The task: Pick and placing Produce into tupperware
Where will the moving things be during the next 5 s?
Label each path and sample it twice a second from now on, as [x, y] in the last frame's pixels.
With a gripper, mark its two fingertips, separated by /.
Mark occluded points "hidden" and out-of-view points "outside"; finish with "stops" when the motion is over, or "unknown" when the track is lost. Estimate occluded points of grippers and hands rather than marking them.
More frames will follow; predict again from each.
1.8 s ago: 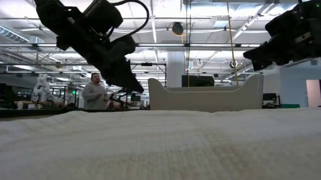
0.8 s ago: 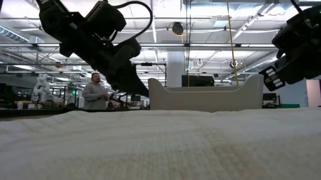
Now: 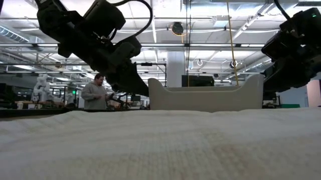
robot's left gripper: [153, 94]/[153, 94] [155, 91]/[155, 91] [154, 90]/[154, 90] [154, 90]/[154, 90] [153, 91]/[153, 91] [151, 93]/[151, 93] [147, 99]/[147, 99] [139, 107]/[139, 107] [135, 91]/[135, 91] [130, 49]/[130, 49] [119, 30]/[119, 30]
robot's right gripper: [261, 91]/[261, 91] [250, 95]/[250, 95] [243, 95]/[243, 95] [242, 94]/[242, 94] [242, 94]/[242, 94] [242, 94]/[242, 94] [245, 99]/[245, 99] [245, 107]/[245, 107] [240, 93]/[240, 93] [235, 71]/[235, 71] [238, 52]/[238, 52]

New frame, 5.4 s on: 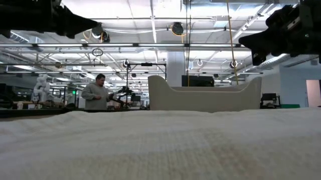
robot's left gripper: [99, 24]/[99, 24] [88, 24]/[88, 24] [81, 26]/[81, 26] [78, 29]/[78, 29] [78, 28]/[78, 28] [78, 36]/[78, 36] stops
robot's right gripper: [241, 44]/[241, 44] [243, 40]/[243, 40] [244, 39]/[244, 39] [245, 37]/[245, 37] stops

